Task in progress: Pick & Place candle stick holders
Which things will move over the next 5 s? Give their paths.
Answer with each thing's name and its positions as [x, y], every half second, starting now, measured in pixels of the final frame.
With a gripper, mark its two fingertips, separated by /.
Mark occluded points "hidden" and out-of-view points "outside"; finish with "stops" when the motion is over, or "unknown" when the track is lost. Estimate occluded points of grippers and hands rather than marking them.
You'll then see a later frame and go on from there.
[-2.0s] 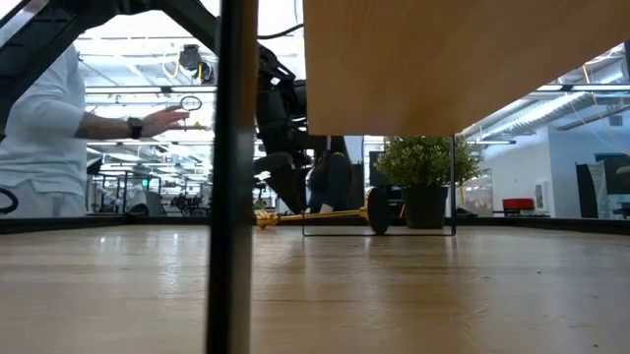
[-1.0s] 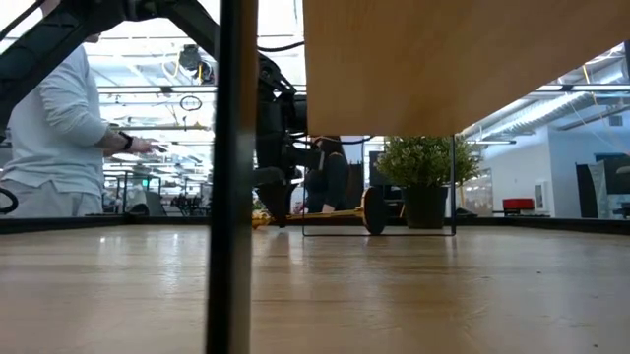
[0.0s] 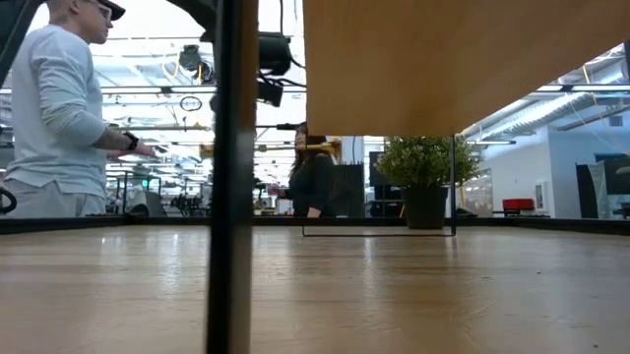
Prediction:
gold candlestick holder: [275, 149] [254, 118] [223, 91] hidden hidden hidden hidden hidden hidden hidden hidden
robot's left gripper: [247, 158]/[247, 158] [231, 128]/[231, 128] [195, 101]/[195, 101] [152, 27]/[151, 26] outside outside outside outside outside outside outside

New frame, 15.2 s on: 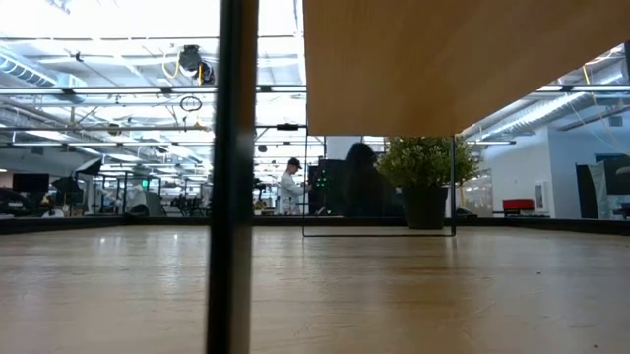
robot's left gripper: outside outside outside [313, 1]/[314, 0] outside [356, 6]/[357, 4] [358, 3]/[359, 2] [374, 16]/[375, 14] [369, 23]/[371, 21] [367, 29]/[369, 27] [366, 32]/[368, 31]

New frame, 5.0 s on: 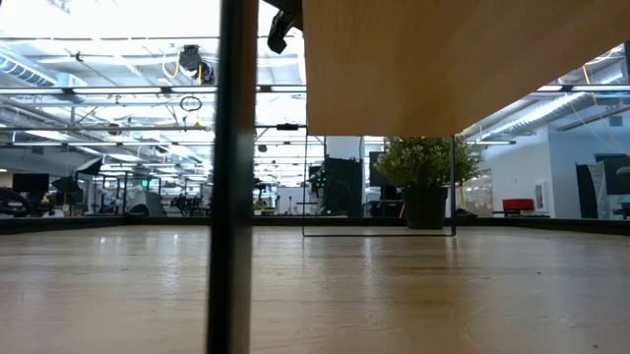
robot's left gripper: [366, 32]/[368, 31] [365, 31]/[367, 30] [352, 29]/[353, 28] [353, 29]/[355, 27] [356, 28]/[357, 26] [353, 34]/[357, 31] [350, 37]/[357, 29] [342, 38]/[357, 24] [332, 21]/[349, 2] [339, 18]/outside [325, 20]/outside

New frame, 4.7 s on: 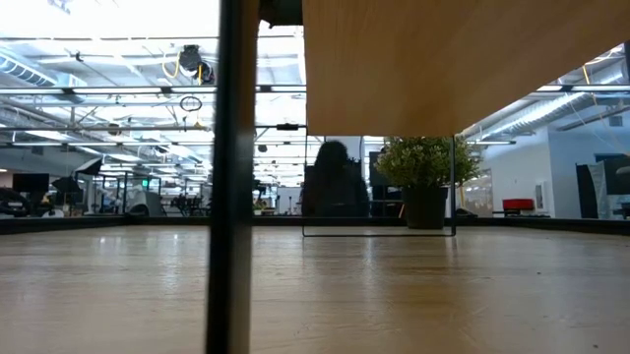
robot's left gripper: [337, 15]/outside [318, 22]/outside [272, 37]/[276, 24] [300, 44]/[300, 44] [321, 45]/[321, 45] [321, 57]/[321, 57] [341, 77]/[341, 77] [343, 75]/[343, 75] [341, 84]/[341, 84] stops

